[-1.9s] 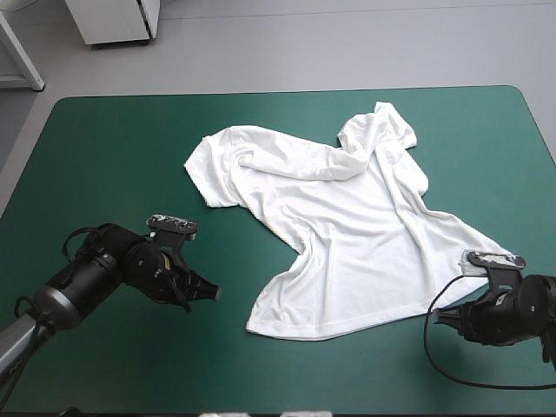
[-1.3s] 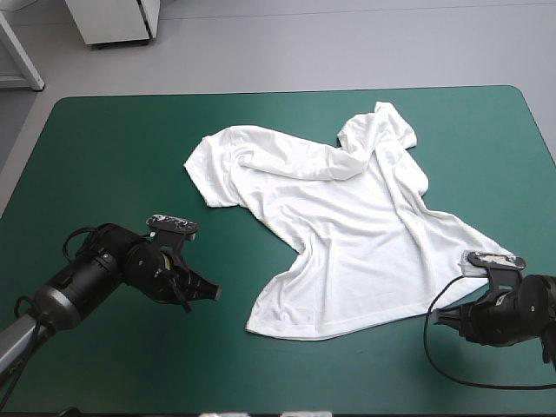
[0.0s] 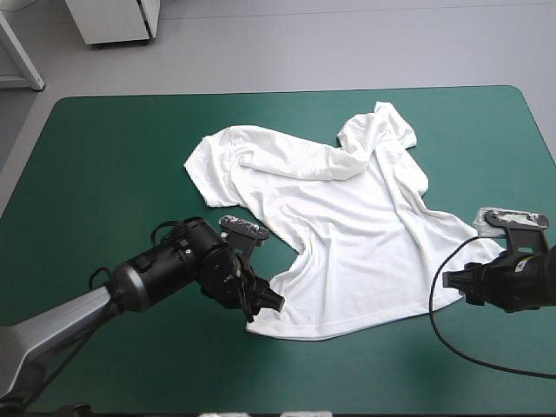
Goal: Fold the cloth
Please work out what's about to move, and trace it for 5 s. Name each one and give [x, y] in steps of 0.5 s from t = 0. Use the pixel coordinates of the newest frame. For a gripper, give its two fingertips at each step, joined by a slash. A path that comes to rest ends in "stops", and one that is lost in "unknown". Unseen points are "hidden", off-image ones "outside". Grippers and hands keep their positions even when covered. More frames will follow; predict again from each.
white T-shirt: [347, 222] [347, 222] [347, 222] [347, 222] [347, 222] [347, 222] [346, 221] [342, 212] [326, 189] [310, 167] [288, 178]
left gripper: [265, 288]/[252, 315] [269, 303]/[261, 323] [268, 319]/[264, 325] [268, 319]/[264, 325] [268, 320]/[264, 325] [268, 321]/[264, 325] [265, 315]/[262, 319] [253, 288]/[249, 292] outside outside outside
right gripper: [468, 267]/[471, 301] [471, 267]/[474, 301] [473, 265]/[476, 299] [481, 262]/[493, 289] [488, 260]/[509, 279] [495, 258]/[522, 269] [490, 255]/[501, 262] [473, 248]/[478, 250] outside outside outside

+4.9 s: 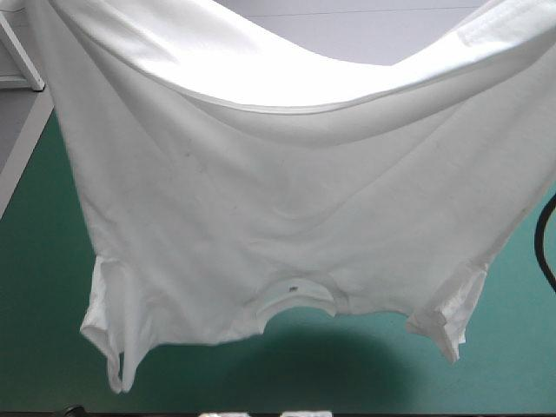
white T-shirt: [286, 172] [295, 188] [309, 77] [277, 25] [288, 82] [298, 135] [302, 155] [303, 185] [298, 238] [298, 249] [298, 254]
left gripper: outside outside outside outside outside [196, 112]/[193, 115] [194, 156]/[191, 160] [186, 221]/[183, 226] [165, 334]/[162, 339] [162, 346]/[159, 350] [166, 326]/[159, 346]
right gripper: outside outside outside outside outside [400, 105]/[404, 109] [413, 184]/[416, 188] [426, 262]/[430, 266] [442, 336]/[445, 341] [446, 350]/[449, 355] [449, 326]/[452, 348]

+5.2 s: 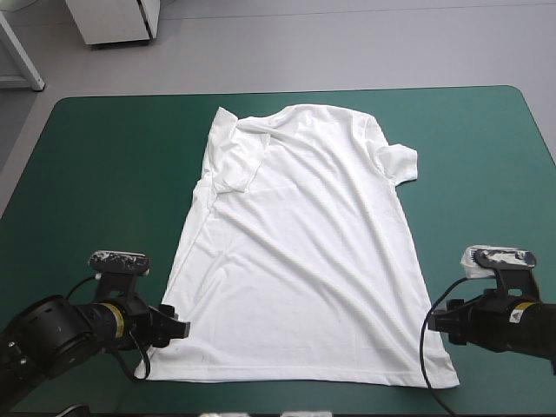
white T-shirt: [298, 255] [298, 255] [298, 255] [298, 255] [298, 255] [298, 255] [298, 255] [298, 255] [298, 255] [304, 238] [304, 169]
left gripper: [169, 310]/[159, 344] [156, 240]/[147, 273] [151, 217]/[143, 248] [154, 275]/[146, 307] [152, 346]/[144, 376] [152, 352]/[145, 376] [149, 364]/[144, 375] [147, 370]/[143, 374] [147, 370]/[143, 374] [172, 309]/[168, 313] [128, 149]/[125, 155]
right gripper: [451, 304]/[453, 340] [453, 208]/[455, 242] [445, 195]/[447, 229] [443, 248]/[445, 282] [439, 285]/[442, 319] [441, 286]/[445, 320] [447, 287]/[449, 321] [443, 311]/[446, 337] [433, 356]/[436, 366] [441, 308]/[444, 312] [480, 151]/[482, 157]

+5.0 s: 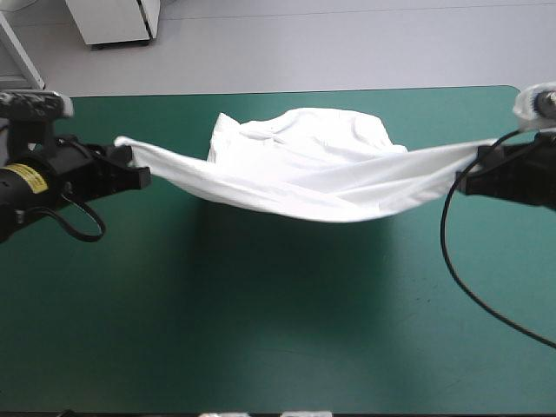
white T-shirt: [304, 169] [305, 122] [299, 169] [301, 113] [303, 56] [300, 46] [306, 109] [305, 132] [304, 161] [302, 224] [300, 245]
left gripper: [129, 150]/[126, 156] [47, 1]/[44, 3] outside outside outside outside [201, 80]/[197, 84] [208, 127]/[204, 130] [192, 210]/[189, 215] [160, 340]/[157, 344] [142, 358]/[138, 362]
right gripper: [480, 152]/[482, 158] [514, 1]/[518, 1] outside outside outside outside [413, 82]/[417, 86] [403, 154]/[407, 157] [414, 230]/[417, 233] [443, 338]/[446, 342] [443, 373]/[447, 377]

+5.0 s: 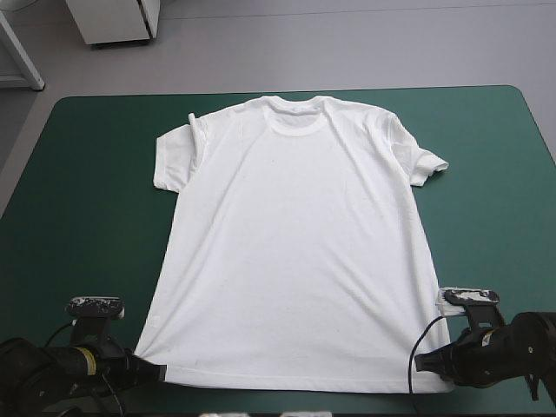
white T-shirt: [300, 246] [300, 248] [300, 248] [300, 248] [300, 248] [300, 248] [300, 248] [300, 248] [300, 248] [303, 234] [305, 219]
left gripper: [141, 359]/[137, 363] [148, 347]/[140, 380] [149, 275]/[141, 308] [148, 191]/[142, 220] [157, 188]/[147, 208] [176, 203]/[157, 211] [186, 212]/[170, 213] [185, 210]/[182, 211] [185, 210]/[182, 211] [175, 185]/[172, 186] [165, 157]/[161, 159]
right gripper: [443, 374]/[447, 379] [432, 334]/[437, 364] [436, 273]/[441, 307] [444, 208]/[448, 242] [446, 202]/[456, 228] [440, 202]/[462, 215] [436, 202]/[466, 207] [428, 204]/[455, 207] [406, 202]/[430, 203] [419, 175]/[436, 176] [433, 146]/[443, 148]

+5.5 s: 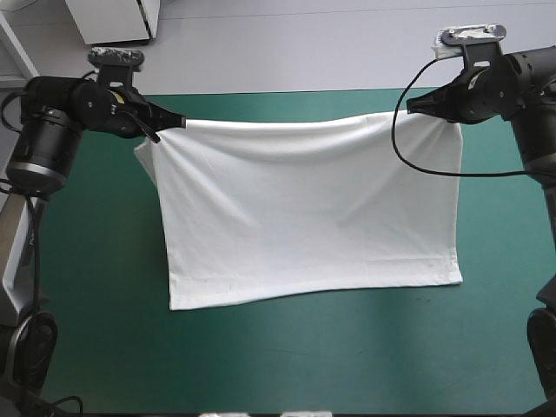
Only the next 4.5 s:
white T-shirt: [308, 204] [313, 160] [309, 136] [308, 86] [308, 154] [302, 184] [302, 232] [300, 242] stops
left gripper: [155, 130]/[151, 133] [134, 96]/[130, 99] [151, 64]/[147, 67] [163, 51]/[159, 54] [185, 143]/[181, 145] [175, 222]/[172, 224] [159, 294]/[156, 296] [163, 315]/[157, 316] [152, 282]/[135, 284] [139, 245]/[113, 248]
right gripper: [447, 117]/[451, 120] [464, 84]/[467, 87] [444, 47]/[447, 50] [433, 33]/[437, 36] [418, 155]/[421, 157] [422, 230]/[425, 232] [431, 295]/[435, 297] [419, 308]/[435, 310] [427, 244]/[439, 262] [437, 178]/[443, 212]

